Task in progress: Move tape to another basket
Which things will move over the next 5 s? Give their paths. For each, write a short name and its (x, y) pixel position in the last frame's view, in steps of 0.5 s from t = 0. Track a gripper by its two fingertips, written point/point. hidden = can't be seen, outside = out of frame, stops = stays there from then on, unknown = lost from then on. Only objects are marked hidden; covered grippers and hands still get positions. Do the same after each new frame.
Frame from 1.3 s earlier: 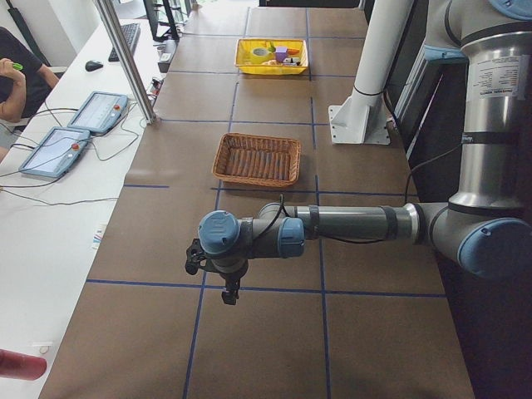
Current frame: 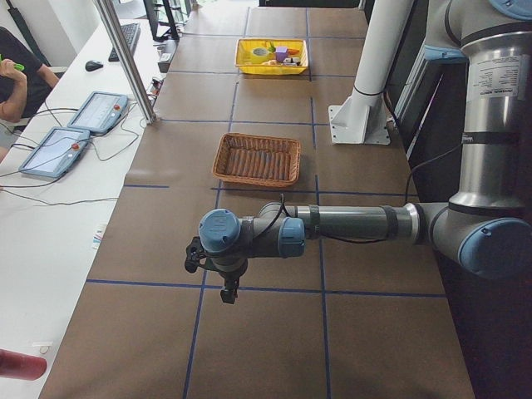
robot's right gripper: (267, 5)/outside (266, 5)/outside (264, 4)/outside (257, 3)/outside (255, 14)/(255, 8) (255, 34)/(256, 28) (258, 45)/(259, 38) (261, 51)/(261, 43) (261, 53)/(261, 45) (260, 55)/(260, 47) (260, 54)/(260, 52)

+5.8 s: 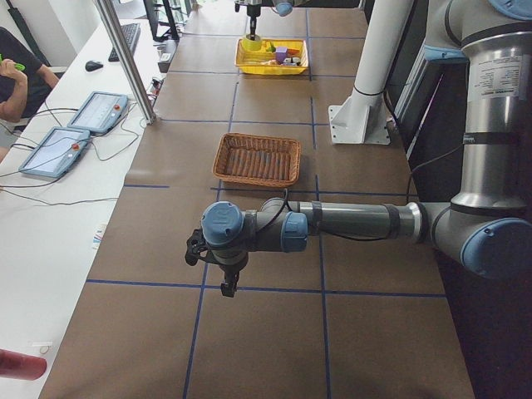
yellow tape roll: (252, 43) (249, 44) (246, 44) (252, 41) (258, 38) (276, 42) (293, 45) (307, 48) (309, 51) (312, 53) (315, 55)
robot's left gripper: (234, 289)/(242, 258) (230, 262)/(239, 234) (236, 216)/(242, 190) (253, 178)/(253, 154) (263, 130)/(257, 107) (271, 98)/(262, 75) (285, 80)/(276, 57) (295, 68)/(286, 48) (306, 60)/(296, 41) (311, 58)/(300, 39) (312, 58)/(301, 40)
robot's right gripper: (252, 41)/(252, 40) (248, 39)/(249, 38) (249, 45)/(250, 45) (258, 46)/(259, 46) (261, 44)/(262, 46) (271, 48)/(273, 51) (294, 53)/(295, 56) (309, 58)/(310, 61) (312, 60)/(313, 63) (313, 65)/(314, 69) (317, 68)/(318, 71)

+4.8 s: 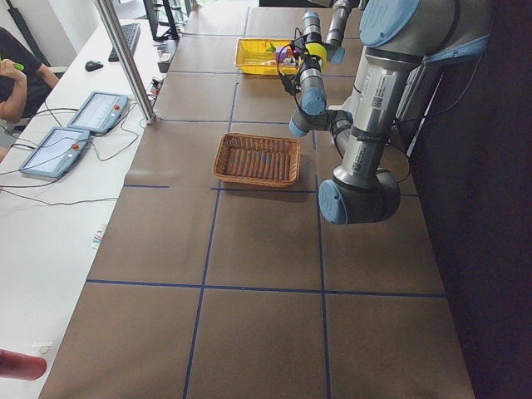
yellow tape roll: (314, 55) (316, 56) (317, 57) (318, 57) (318, 58) (318, 58) (316, 60) (311, 64) (302, 73) (286, 90) (276, 104)
robot's left gripper: (312, 57)/(301, 39) (312, 58)/(301, 39) (312, 57)/(302, 39) (313, 57)/(303, 41) (313, 55)/(305, 42) (311, 50)/(309, 46) (311, 50)/(309, 46) (310, 51)/(308, 47) (296, 64)/(294, 59) (280, 81)/(278, 76) (272, 97)/(270, 92)
robot's right gripper: (315, 67)/(316, 70) (318, 69)/(319, 73) (318, 69)/(320, 73) (318, 69)/(319, 72) (318, 69)/(319, 72) (317, 70)/(318, 74) (314, 63)/(320, 78) (314, 62)/(320, 78) (312, 61)/(317, 78) (287, 63)/(290, 76) (260, 62)/(263, 66)

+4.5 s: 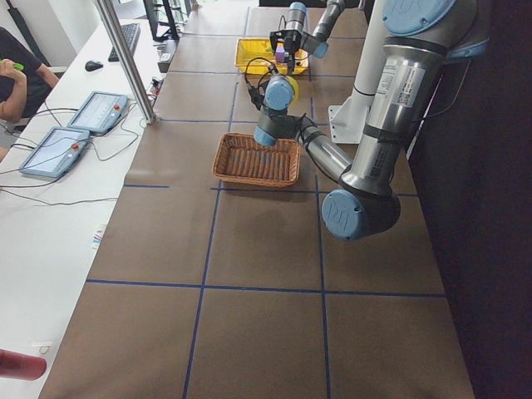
yellow tape roll: (285, 91) (275, 104) (266, 118) (261, 131) (263, 144) (265, 156) (265, 159) stops
robot's left gripper: (280, 82)/(278, 77) (272, 97)/(270, 93) (266, 110)/(265, 106) (259, 125)/(258, 120) (260, 145)/(261, 141) (265, 152)/(265, 149) (266, 157)/(267, 147) (264, 154)/(266, 138) (254, 154)/(258, 137) (239, 175)/(245, 155) (217, 234)/(225, 209)
robot's right gripper: (286, 63)/(288, 76) (259, 62)/(262, 66) (243, 56)/(245, 54) (237, 47)/(236, 40) (242, 32)/(239, 24) (248, 19)/(245, 12) (251, 16)/(248, 9) (255, 13)/(251, 7) (261, 8)/(258, 3) (267, 6)/(265, 1) (269, 7)/(268, 2)

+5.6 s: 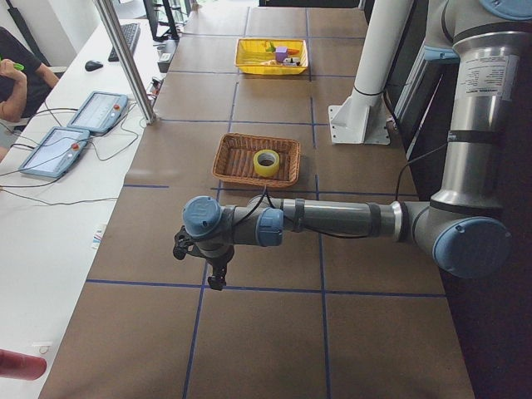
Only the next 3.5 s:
robot's left gripper: (224, 283)/(232, 254) (227, 290)/(234, 260) (230, 296)/(236, 266) stops

